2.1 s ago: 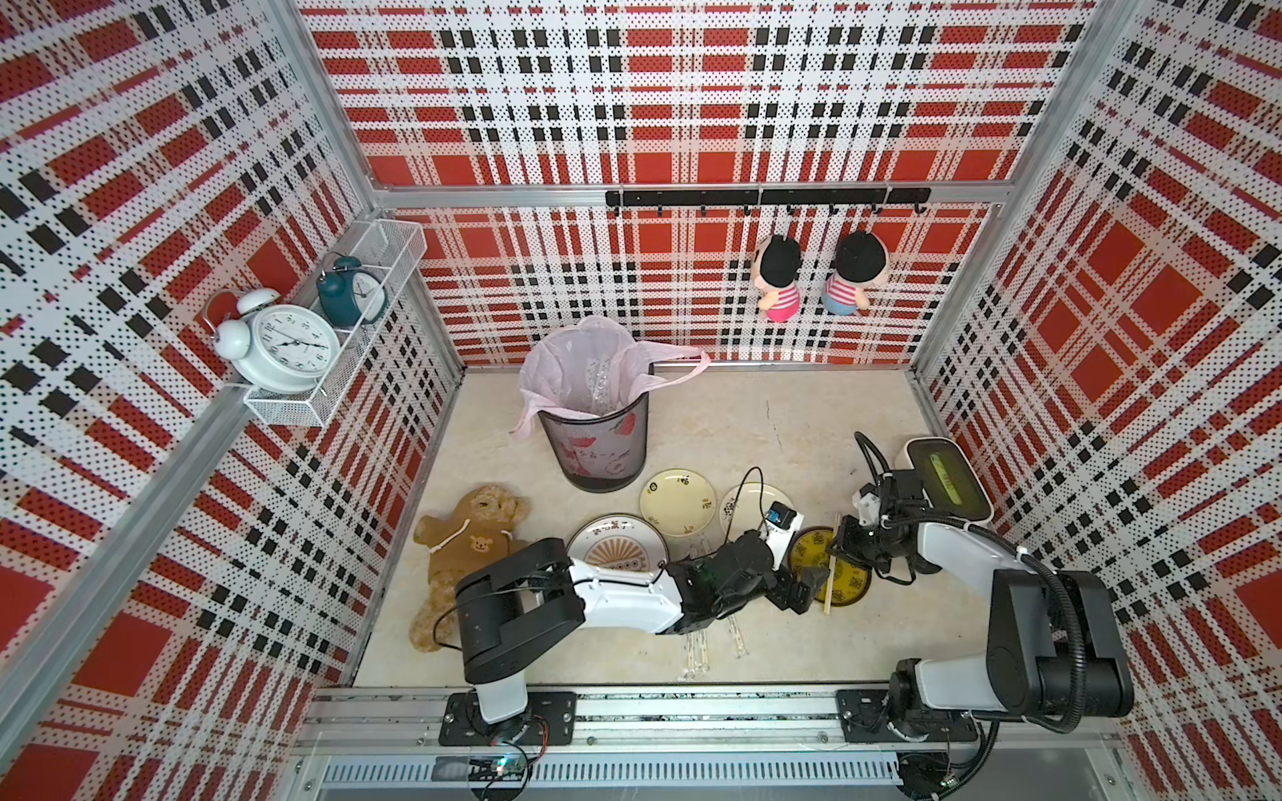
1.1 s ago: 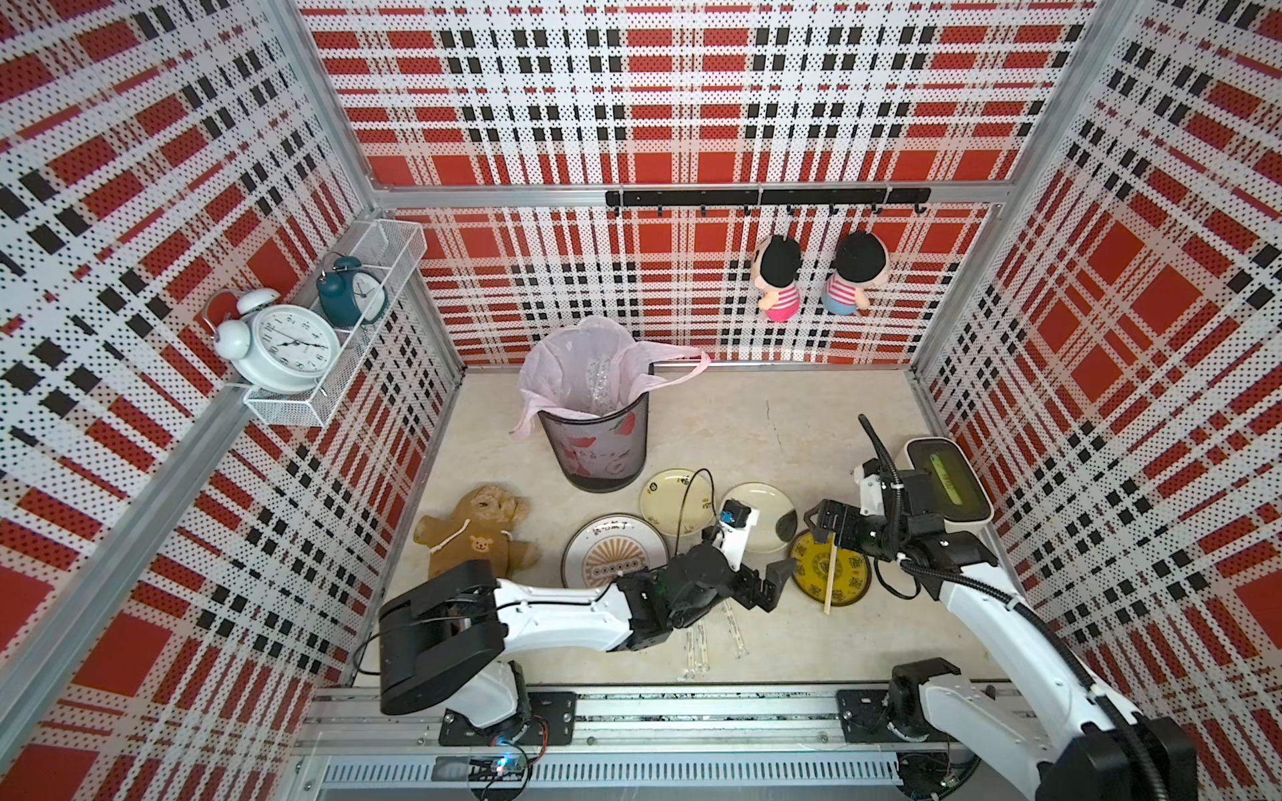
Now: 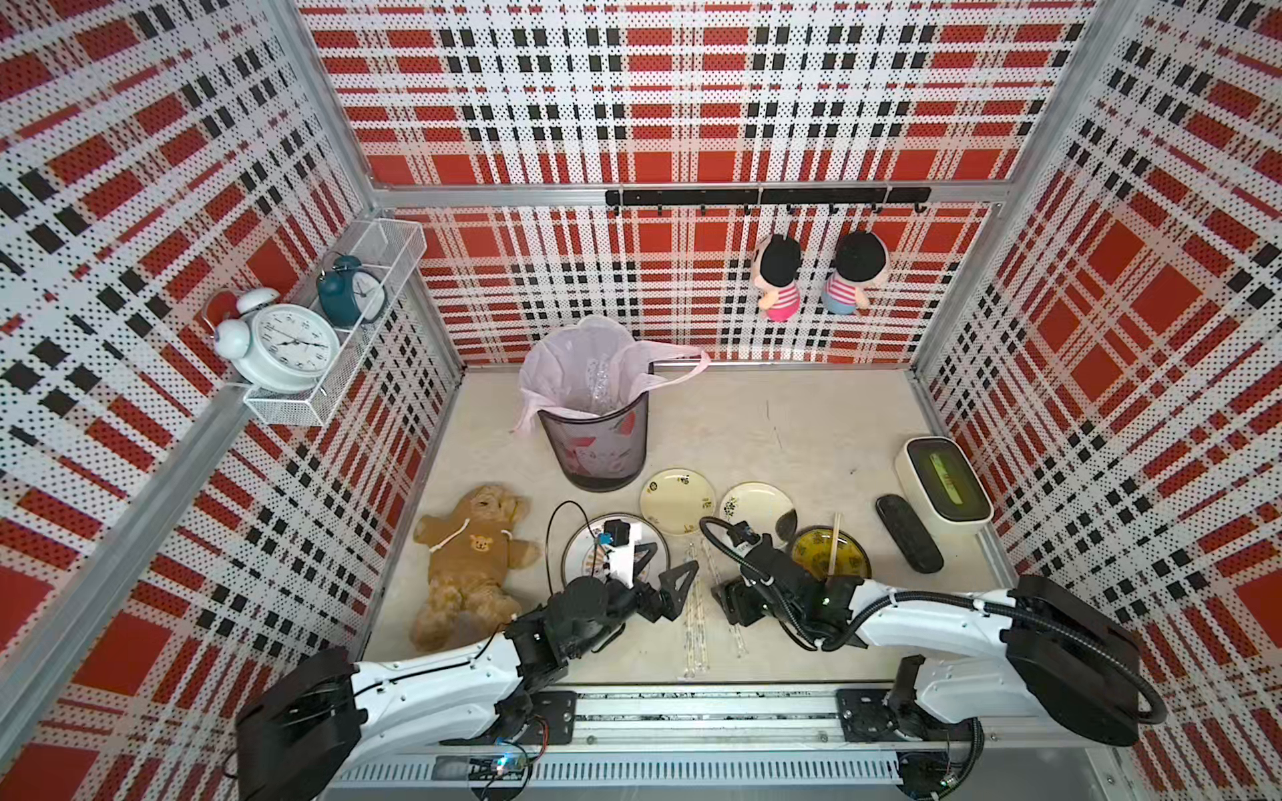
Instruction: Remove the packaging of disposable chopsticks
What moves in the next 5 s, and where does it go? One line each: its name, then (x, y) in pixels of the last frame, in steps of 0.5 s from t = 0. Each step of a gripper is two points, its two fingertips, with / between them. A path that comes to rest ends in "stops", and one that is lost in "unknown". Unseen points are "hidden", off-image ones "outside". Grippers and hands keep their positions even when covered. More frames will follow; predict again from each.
wooden chopstick pair: (729, 615) (729, 615) (729, 615) (729, 615) (731, 611) (739, 611) (730, 583) (721, 554) (711, 556) stops
clear plastic chopstick wrapper: (729, 615) (729, 615) (729, 615) (729, 615) (731, 611) (739, 611) (730, 583) (721, 554) (711, 556) stops
robot's left gripper: (657, 546)/(696, 565) (655, 545)/(695, 561) (662, 551)/(702, 568) (664, 548)/(703, 566) (664, 548)/(703, 566) (669, 550)/(707, 568) (679, 544)/(710, 563) (683, 535)/(711, 557) (693, 525)/(711, 543) (702, 529)/(708, 535) (705, 529)/(707, 532)
robot's right gripper: (714, 592)/(743, 577) (720, 589)/(733, 582) (725, 585)/(743, 577) (731, 599)/(747, 592) (743, 595)/(747, 593) (745, 598)/(746, 597) (734, 579)/(736, 578) (729, 565)/(730, 564) (722, 571)/(723, 570) (714, 578)/(715, 577) (710, 583)/(714, 572)

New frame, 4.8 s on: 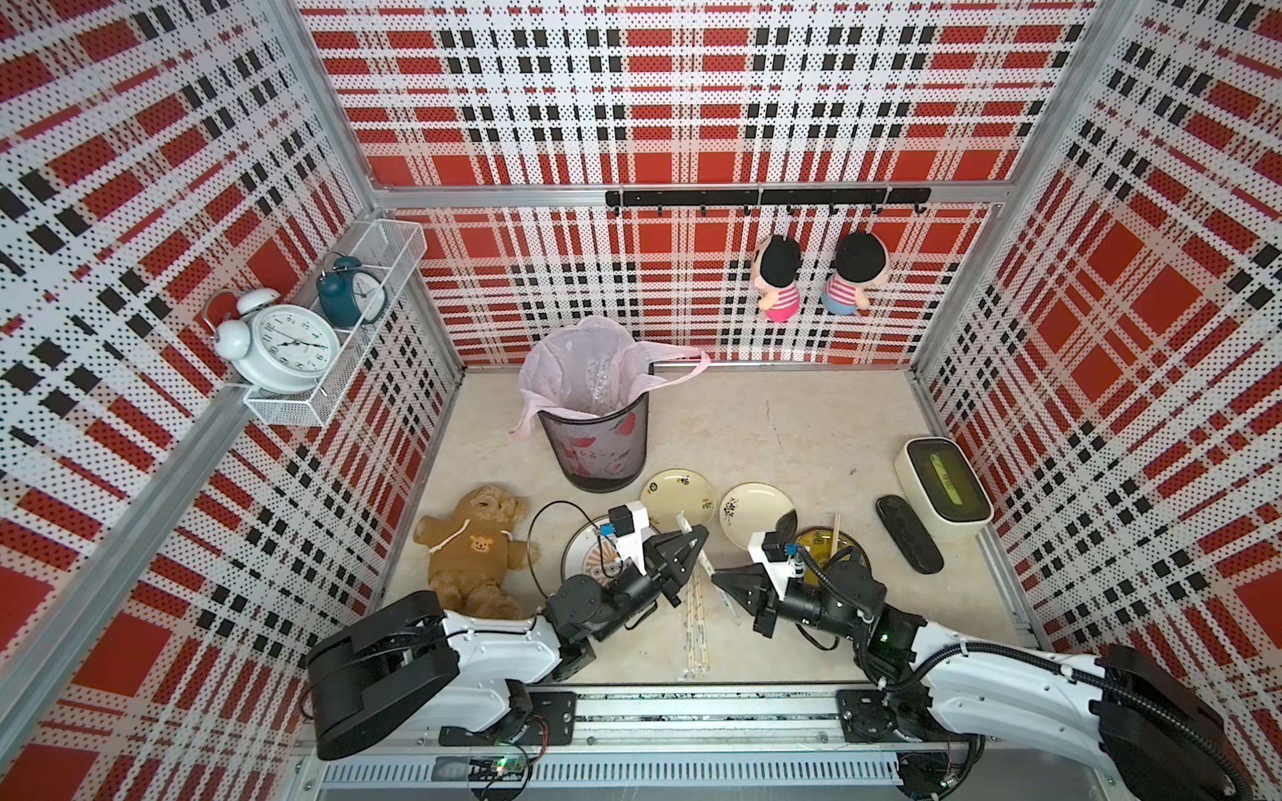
wooden chopstick pair: (707, 561) (710, 559) (719, 557) (722, 559) (724, 559) (728, 557) (730, 551) (726, 549) (723, 551) (722, 540) (723, 536)
clear plastic chopstick wrapper: (707, 561) (710, 559) (719, 557) (722, 559) (724, 559) (728, 557) (730, 551) (726, 549) (723, 551) (722, 540) (723, 536)
robot's left gripper: (704, 529)/(707, 532) (708, 530)/(710, 532) (728, 532)/(730, 536) (733, 535)/(735, 539) (730, 528)/(740, 550) (736, 533)/(738, 537) (739, 528)/(740, 532) (729, 528)/(730, 532) (727, 527)/(729, 532) (735, 545)/(736, 548) (732, 537)/(742, 563)

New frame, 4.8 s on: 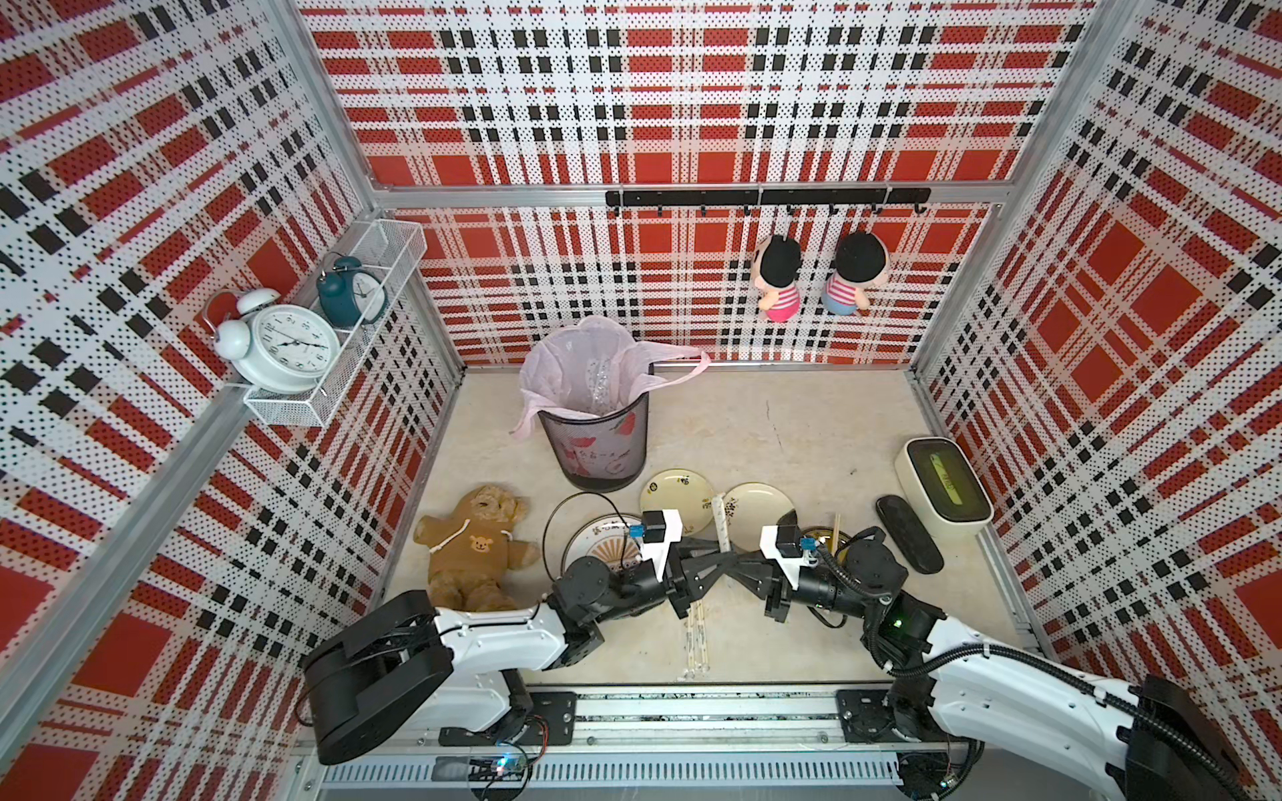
wooden chopstick pair: (721, 533) (727, 541) (730, 545) (730, 546) (732, 547) (738, 550) (743, 553) (743, 553) (738, 553) (737, 551) (736, 536)
clear plastic chopstick wrapper: (721, 533) (727, 541) (730, 545) (730, 546) (732, 547) (738, 550) (743, 553) (743, 553) (738, 553) (737, 551) (736, 536)
robot's left gripper: (733, 546)/(737, 557) (723, 503)/(741, 542) (745, 515)/(748, 521) (744, 521)/(746, 525) (745, 525)/(746, 529) (754, 534)/(755, 538) (759, 532)/(761, 537) (762, 532)/(763, 536) (752, 532)/(754, 536) (749, 529)/(751, 534) (756, 554)/(757, 558)
robot's right gripper: (719, 564)/(719, 562) (722, 574)/(723, 572) (728, 581)/(729, 578) (727, 583)/(727, 580) (726, 587)/(727, 584) (730, 591)/(730, 588) (731, 590)/(732, 587) (730, 589)/(731, 587) (731, 592)/(731, 590) (733, 588)/(734, 586) (734, 571)/(735, 569)

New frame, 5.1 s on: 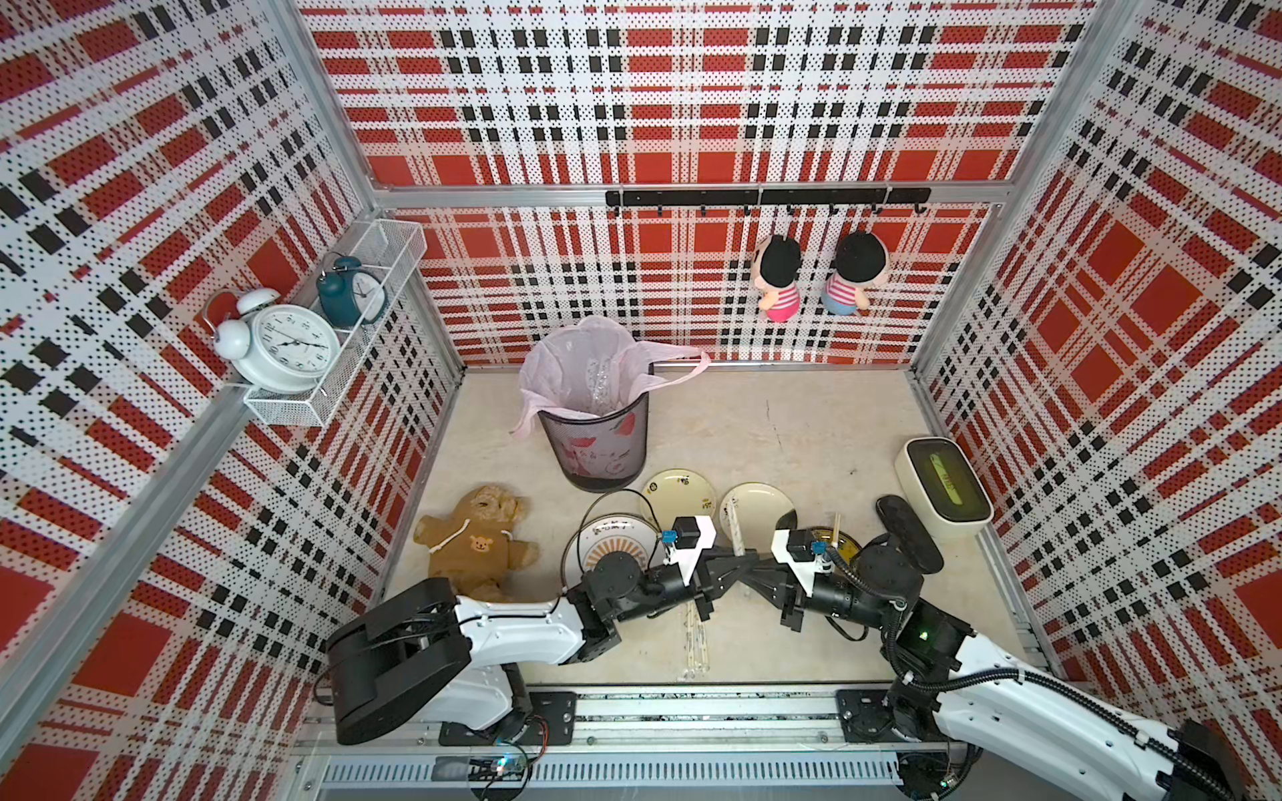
wooden chopstick pair: (735, 533) (745, 533) (739, 535) (736, 541) (734, 549) (733, 553) (733, 553) (734, 555) stops
clear plastic chopstick wrapper: (735, 533) (745, 533) (739, 535) (736, 541) (734, 549) (733, 553) (733, 553) (734, 555) stops
robot's left gripper: (754, 554)/(756, 559) (734, 539)/(746, 564) (739, 513)/(753, 537) (753, 550)/(754, 554) (752, 572)/(752, 576) (742, 528)/(750, 577) (748, 522)/(750, 527) (755, 533)/(756, 537) (749, 541)/(750, 545) (758, 539)/(759, 543) (759, 540)/(761, 545)
robot's right gripper: (734, 572)/(734, 570) (738, 568)/(738, 565) (733, 575)/(733, 572) (728, 601)/(742, 551) (724, 598)/(725, 589) (724, 592)/(724, 590) (723, 589)/(723, 587) (726, 592)/(726, 590) (730, 595)/(730, 593) stops

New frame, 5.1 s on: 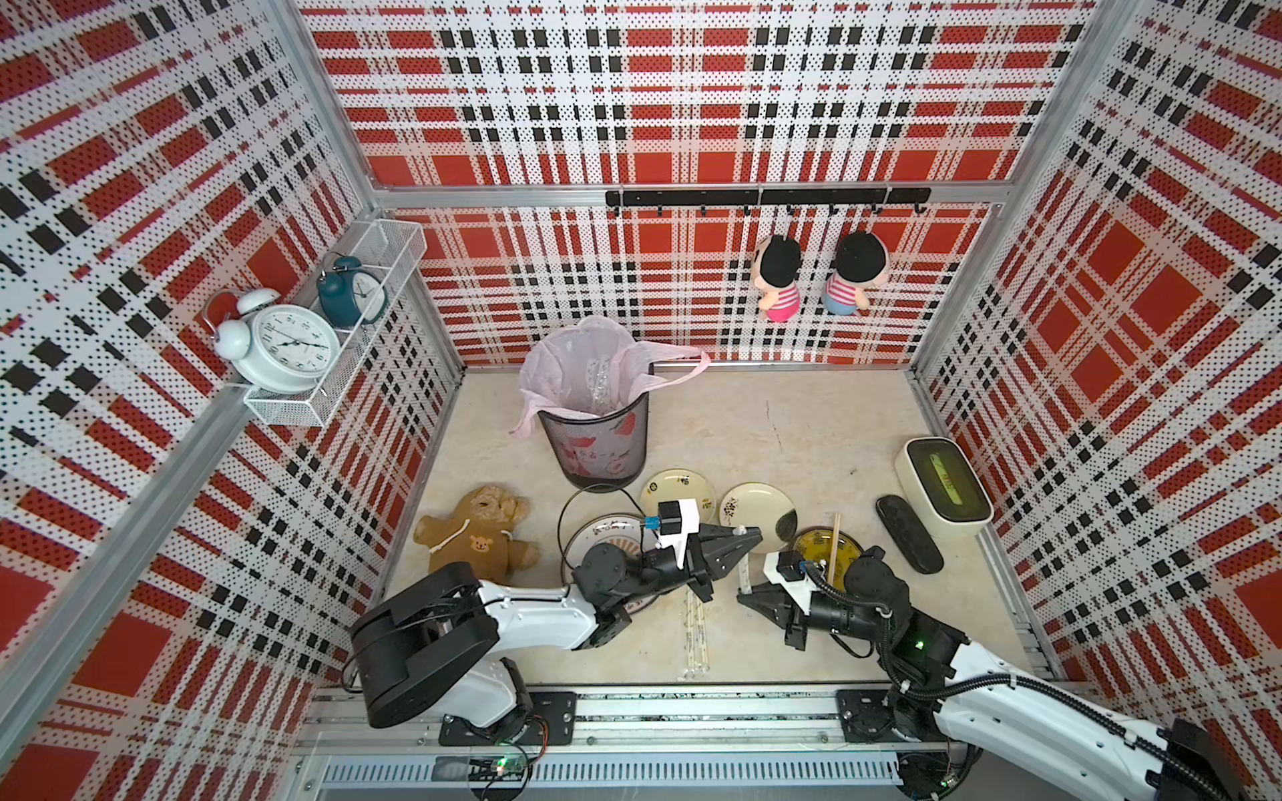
clear plastic chopstick wrapper: (743, 559) (746, 565) (749, 571) (749, 577) (744, 581) (734, 586) (731, 584) stops
robot's left gripper: (761, 541)/(762, 545) (760, 542)/(762, 546) (763, 551)/(765, 555) (766, 568)/(768, 575) (761, 571)/(762, 575) (749, 578)/(750, 582) (746, 575)/(748, 579) (741, 563)/(749, 583) (739, 552)/(747, 570) (741, 554)/(743, 559) (746, 551)/(749, 558)
robot's right gripper: (737, 596)/(738, 594) (739, 598)/(740, 597) (742, 594)/(742, 592) (743, 584)/(743, 582) (747, 601)/(764, 547) (740, 550)/(756, 506) (728, 545)/(735, 525) (727, 542)/(728, 540) stops

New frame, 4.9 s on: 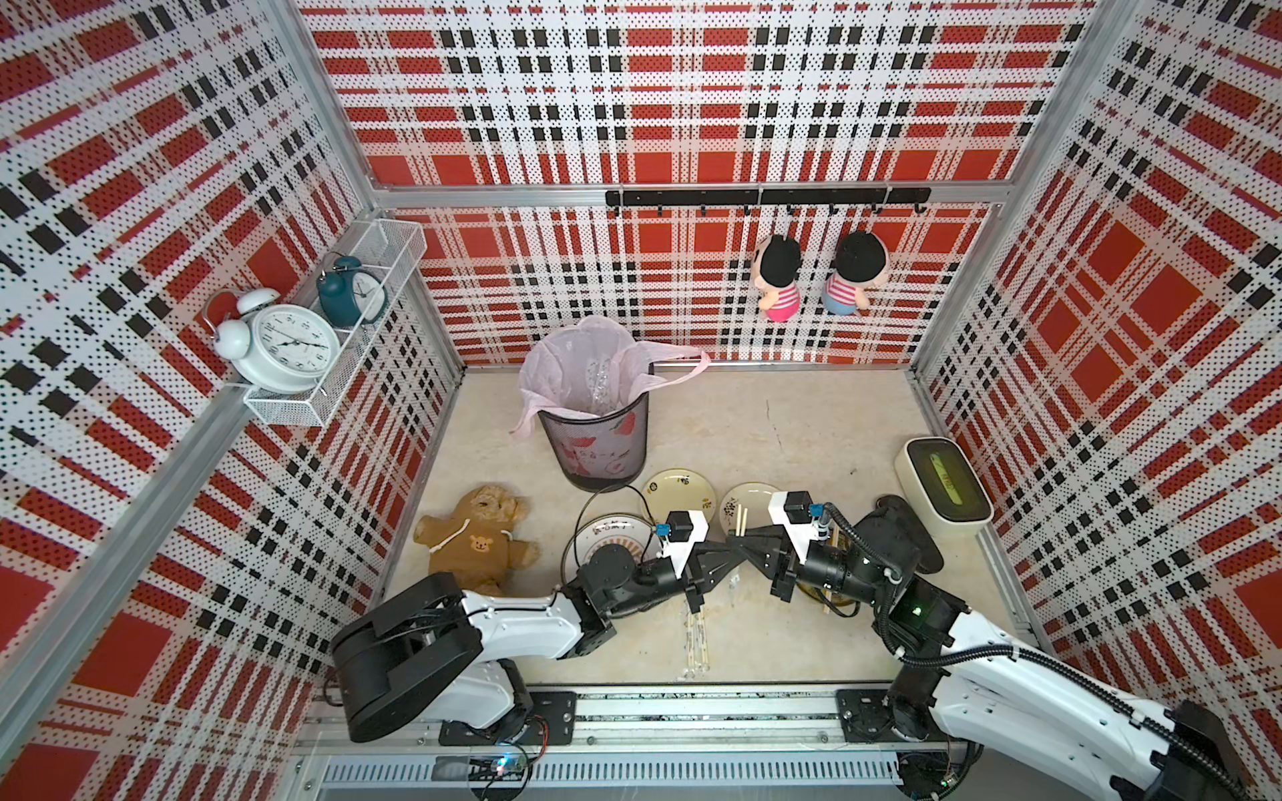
wooden chopstick pair: (739, 539) (741, 521) (754, 498) (766, 490) (771, 495) (771, 497) (771, 497) (768, 499) (763, 501) stops
clear plastic chopstick wrapper: (729, 575) (723, 587) (698, 526) (653, 364) hidden hidden hidden hidden (597, 384) stops
robot's left gripper: (745, 552)/(747, 557) (735, 581)/(737, 584) (707, 528)/(708, 529) (628, 326)/(629, 326) (596, 350)/(601, 349) (574, 334)/(614, 323) (555, 347)/(596, 337) (549, 353)/(602, 342) (592, 401)/(651, 397) (697, 479)/(743, 498) (735, 500)/(773, 519)
robot's right gripper: (727, 539)/(727, 537) (731, 511)/(732, 509) (750, 475)/(751, 473) (765, 475)/(767, 474) (766, 482)/(767, 481) (766, 482)/(767, 481) (765, 483)/(767, 482) (764, 483)/(766, 482) (761, 483)/(762, 483) (764, 483)/(765, 483) (762, 496)/(763, 497)

